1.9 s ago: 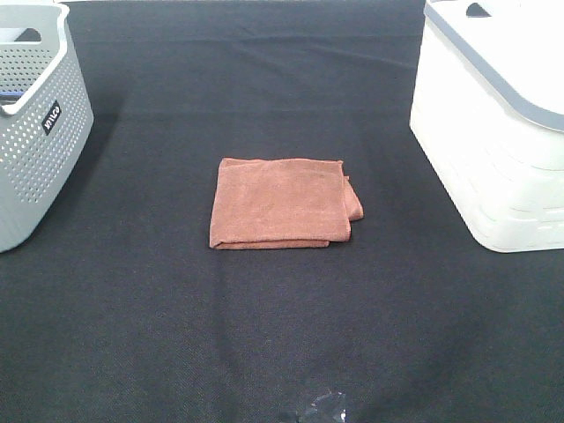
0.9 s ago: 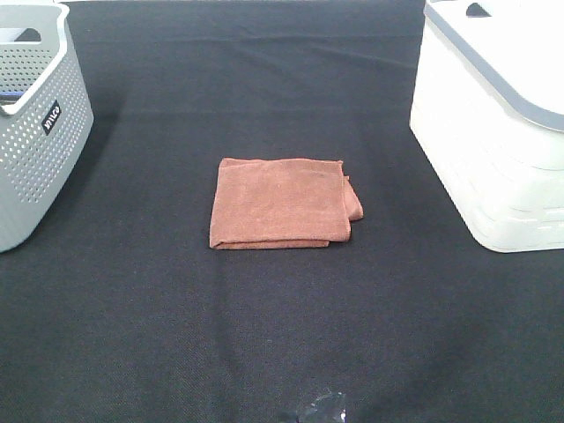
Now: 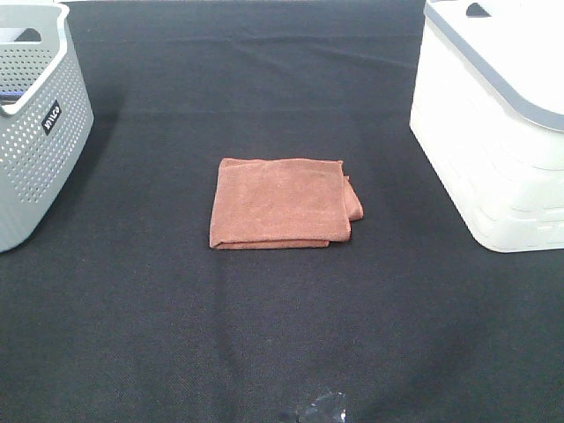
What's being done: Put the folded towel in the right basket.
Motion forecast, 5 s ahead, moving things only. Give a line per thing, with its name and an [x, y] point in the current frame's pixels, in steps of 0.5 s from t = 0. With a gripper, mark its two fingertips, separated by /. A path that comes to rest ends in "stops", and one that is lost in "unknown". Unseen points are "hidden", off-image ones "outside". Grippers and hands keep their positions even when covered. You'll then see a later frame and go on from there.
black robot gripper: outside outside outside outside outside outside [348, 68]/[434, 101] [302, 127]/[380, 152] [303, 172]/[374, 184] [318, 176]/[383, 194] [312, 185]/[376, 205]

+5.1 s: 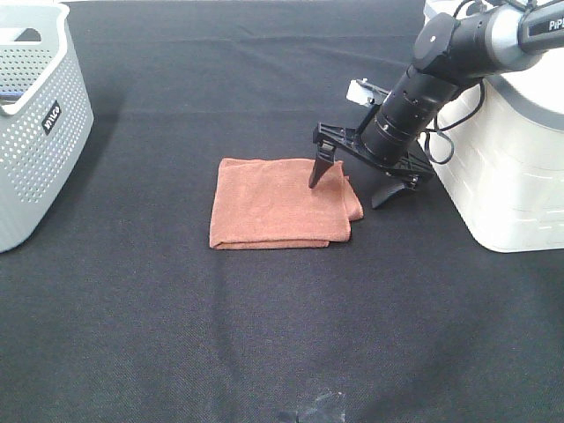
folded reddish-brown towel: [282, 204] [268, 206] [262, 204] [259, 199] [298, 13] [545, 17] [545, 64] [548, 119] stops
black robot gripper: [311, 186]/[375, 206] [260, 189]/[322, 204] [246, 185]/[295, 191] [251, 176]/[282, 172] outside outside [547, 21]/[562, 23] [544, 9]/[562, 16] outside outside outside

